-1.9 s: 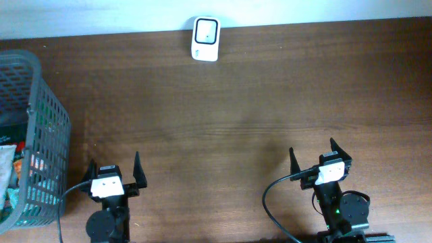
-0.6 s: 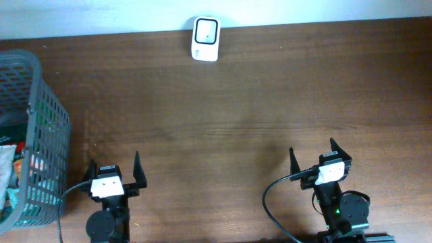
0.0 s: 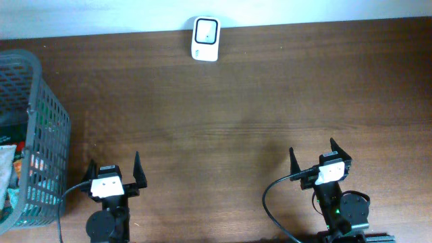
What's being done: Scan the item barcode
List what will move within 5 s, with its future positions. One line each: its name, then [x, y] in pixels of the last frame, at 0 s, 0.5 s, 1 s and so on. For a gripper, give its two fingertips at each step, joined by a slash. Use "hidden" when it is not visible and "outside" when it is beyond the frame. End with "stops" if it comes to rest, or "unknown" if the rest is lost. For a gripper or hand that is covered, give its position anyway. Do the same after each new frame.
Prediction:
robot's left gripper: [94, 160]/[132, 154] [94, 160]/[132, 154] [92, 159]/[131, 152] [82, 150]/[124, 144] [66, 102]/[114, 98] outside/[5, 83] outside/[16, 98] [17, 123]/[46, 107] [21, 113]/[49, 101] [24, 111]/[48, 102] [28, 129]/[51, 116]

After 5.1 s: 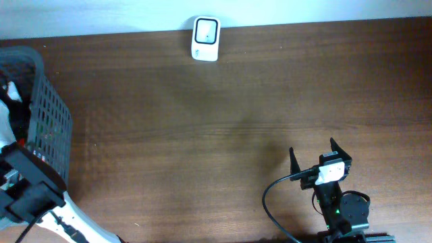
jar with green lid: hidden hidden hidden [29, 88] [144, 88] [204, 109] [220, 115] [223, 117] stops
robot's left gripper: [25, 129]/[48, 115] [29, 123]/[50, 110] [28, 115]/[46, 105] outside [127, 63]/[151, 62] [200, 97]/[219, 100] [217, 101]/[235, 105] [214, 101]/[240, 108] [182, 53]/[215, 55] [7, 65]/[48, 43] outside/[14, 126]

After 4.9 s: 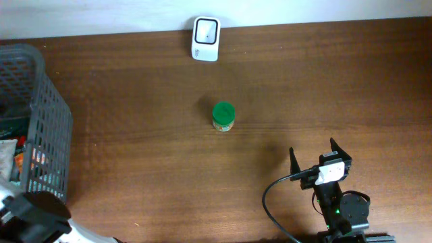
small orange packet: [28, 160] [28, 160] [28, 160] [28, 160] [27, 161] [26, 161] [26, 161] [26, 161] [26, 161] hidden [105, 89]
robot's left gripper: outside/[2, 114] [17, 163]/[37, 138] [20, 170]/[41, 150] [19, 167]/[36, 152] [36, 161]/[36, 161] outside outside/[3, 110] [15, 165]/[29, 148] [25, 168]/[35, 157] [6, 147]/[6, 147] [63, 70]/[63, 70]

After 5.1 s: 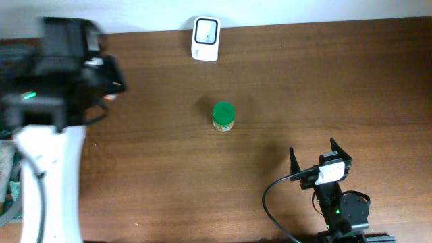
small orange packet: [105, 89] [141, 105] [178, 122] [192, 128] stops
robot's left gripper: [105, 75]/[105, 75] [173, 114]/[173, 114] [183, 124]/[201, 127] [111, 73]/[140, 68] outside [6, 175]/[23, 148] [28, 195]/[41, 172] [29, 197]/[38, 184] outside outside outside/[15, 140]

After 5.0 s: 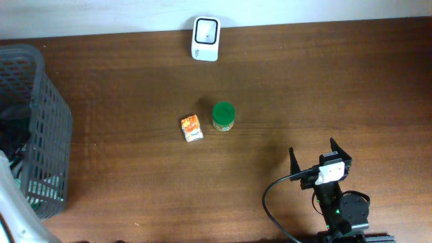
teal pouch: [33, 187] [33, 187] [32, 187] [31, 187] hidden [143, 118] [156, 130] [161, 135] [161, 133] [161, 130] [161, 127]
robot's left gripper: outside/[15, 140] [8, 203]/[23, 174] [33, 208]/[46, 184] [33, 193]/[34, 192] outside [137, 104]/[138, 104] [150, 129]/[167, 128] [156, 108]/[157, 108] [152, 122]/[152, 122] [160, 116]/[160, 116] [144, 122]/[149, 122]

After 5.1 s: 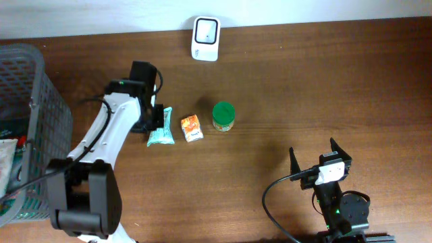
teal pouch: [161, 126] [170, 125] [178, 125] stops
white tube: [5, 166] [5, 166] [5, 166] [5, 166] hidden hidden hidden hidden hidden [12, 134] [8, 127]
robot's left gripper: [146, 126]/[150, 126] [174, 130]/[179, 130] [125, 79]/[144, 77] outside outside outside/[9, 163] outside/[9, 174] [2, 176]/[3, 176] [21, 162]/[21, 162] [19, 158]/[44, 154] outside/[1, 144]

